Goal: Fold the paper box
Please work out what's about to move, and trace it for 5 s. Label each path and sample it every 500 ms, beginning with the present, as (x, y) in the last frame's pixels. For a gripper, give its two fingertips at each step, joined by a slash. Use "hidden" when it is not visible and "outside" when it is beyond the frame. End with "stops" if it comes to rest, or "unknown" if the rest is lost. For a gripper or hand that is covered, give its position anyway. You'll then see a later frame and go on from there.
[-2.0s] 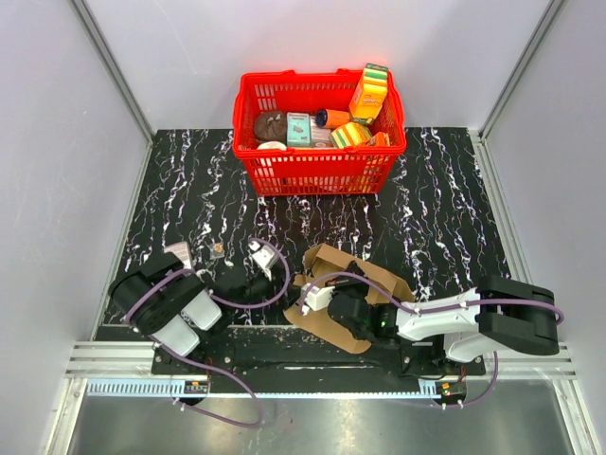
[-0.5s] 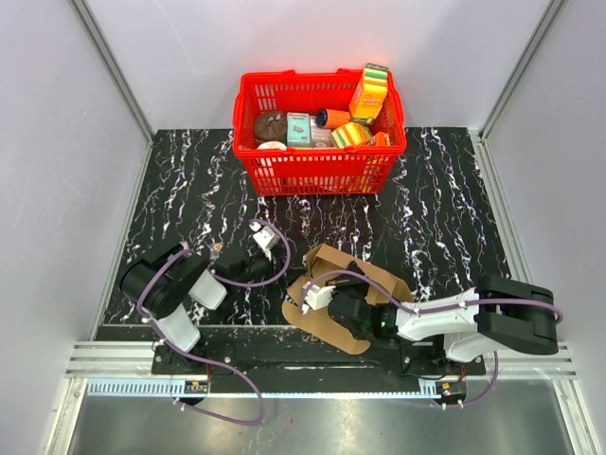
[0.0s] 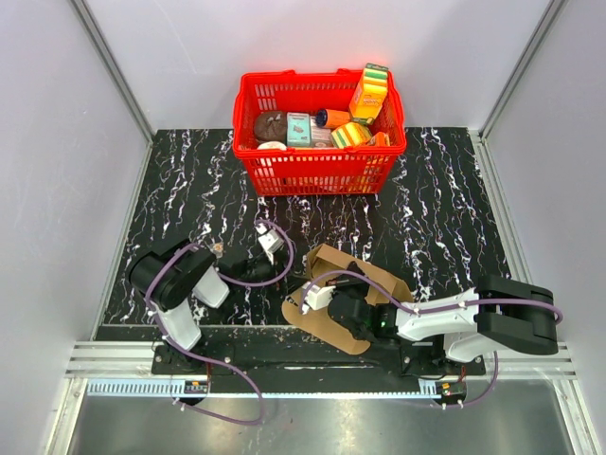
brown cardboard box: (347, 298) (346, 298) (346, 299) (346, 299) (343, 299) (340, 299) (334, 300) (332, 303) stops
robot's left gripper: (297, 260)/(310, 278) (303, 251)/(316, 270) (310, 253)/(322, 272) (316, 256)/(327, 271) (317, 256)/(323, 265) (320, 258)/(323, 261) (321, 258)/(322, 259) (323, 262)/(323, 263) stops
robot's right gripper: (351, 262)/(351, 262) (351, 263)/(351, 263) (351, 263)/(351, 263) (351, 263)/(351, 263) (350, 264)/(350, 264) (349, 265)/(349, 265) (347, 266)/(347, 266) (344, 273)/(345, 265) (340, 269)/(346, 252) (343, 278)/(355, 257) (331, 286)/(343, 264)

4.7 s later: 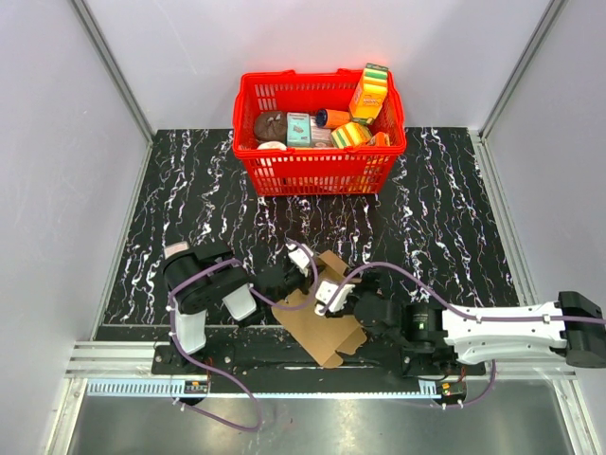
robot's left gripper: (323, 264)/(323, 265) (321, 263)/(322, 263) (320, 264)/(320, 264) (319, 263)/(320, 264) (319, 263)/(320, 264) (319, 263)/(320, 264) (315, 266)/(319, 269) (310, 264)/(321, 273) (297, 270)/(312, 282) (300, 261)/(315, 274) (290, 260)/(301, 268)
robot's right gripper: (338, 285)/(350, 262) (336, 265)/(338, 262) (346, 241)/(346, 241) (335, 260)/(335, 260) (330, 270)/(330, 270) (333, 261)/(333, 261) (333, 264)/(333, 264) (332, 264)/(332, 264) (332, 263)/(332, 263) (331, 266)/(331, 266) (329, 268)/(329, 268)

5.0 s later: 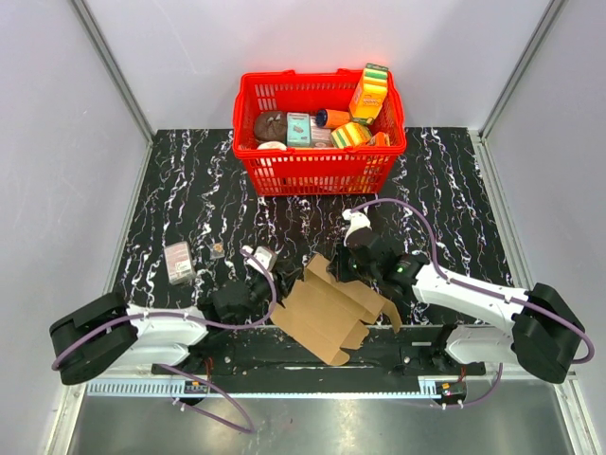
brown cardboard box: (333, 307) (333, 307) (330, 307) (330, 307) (330, 306) (330, 306) (330, 306) (330, 306) (328, 306) (321, 302) (318, 283)
robot's left gripper: (290, 261)/(300, 267) (299, 273)/(300, 273) (313, 272)/(313, 272) (303, 272)/(304, 273) (299, 282)/(302, 284) (302, 277)/(313, 288) (295, 265)/(311, 280) (304, 259)/(318, 273) (312, 257)/(320, 265) (316, 261)/(316, 261) (295, 239)/(295, 239)
robot's right gripper: (329, 268)/(329, 268) (329, 268)/(329, 268) (328, 270)/(328, 270) (328, 270)/(328, 270) (330, 261)/(332, 260) (336, 256)/(337, 256) (331, 260)/(331, 260) (329, 265)/(329, 265) (328, 266)/(328, 266) (325, 265)/(327, 265) (327, 250)/(337, 247)

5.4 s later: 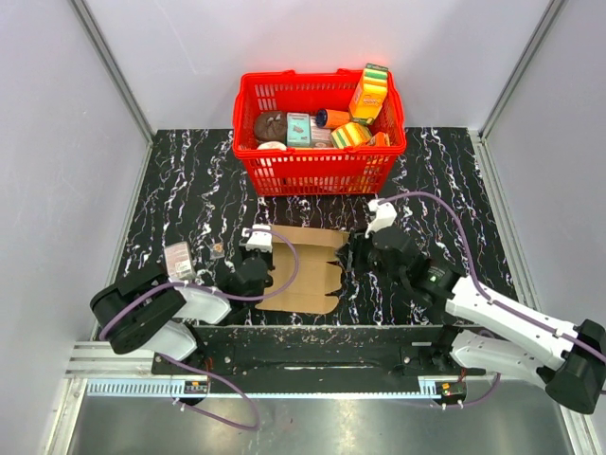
robot's left gripper: (263, 238)/(264, 238) (251, 249)/(252, 249) (254, 253)/(254, 253) (256, 254)/(257, 254) stops
robot's right gripper: (337, 251)/(348, 249) (346, 254)/(357, 253) (347, 264)/(355, 264) (343, 262)/(343, 262) (344, 253)/(344, 253) (337, 253)/(337, 253) (327, 253)/(327, 253) (323, 257)/(323, 257) (321, 259)/(321, 259) (338, 255)/(338, 255) (344, 251)/(344, 251)

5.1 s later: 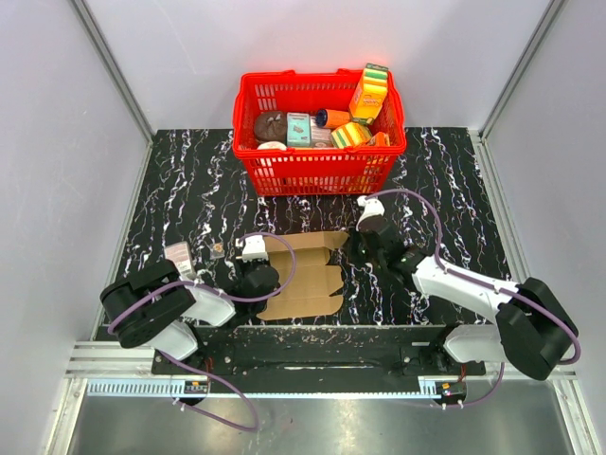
robot's left gripper: (260, 253)/(261, 253) (261, 253)/(261, 253) (261, 253)/(262, 253) (263, 252)/(263, 252) (265, 251)/(266, 251) (264, 258)/(271, 258) (254, 259)/(275, 260) (249, 263)/(275, 263) (251, 272)/(280, 275) (259, 259)/(280, 262) (276, 242)/(294, 247)
robot's right gripper: (342, 247)/(342, 247) (332, 242)/(332, 242) (325, 243)/(325, 243) (339, 236)/(339, 236) (319, 243)/(319, 243) (314, 244)/(314, 244) stops

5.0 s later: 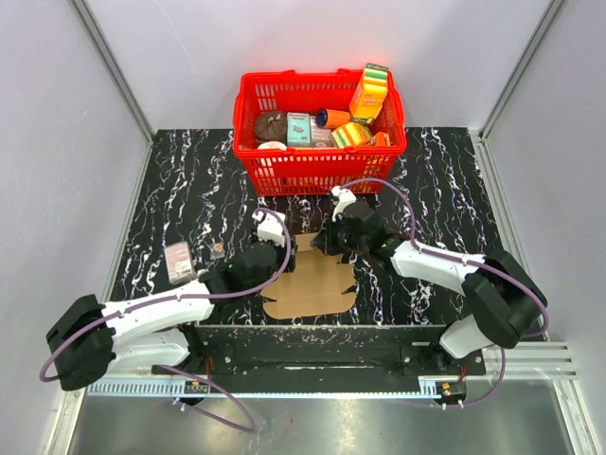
robot's right gripper: (312, 243)/(312, 243) (313, 243)/(313, 243) (313, 243)/(313, 243) (319, 238)/(319, 238) (348, 255)/(348, 255) (349, 283)/(349, 283) (350, 279)/(350, 279) (353, 279)/(353, 279) (358, 254)/(365, 254) (356, 245)/(379, 239) (365, 242)/(381, 236)

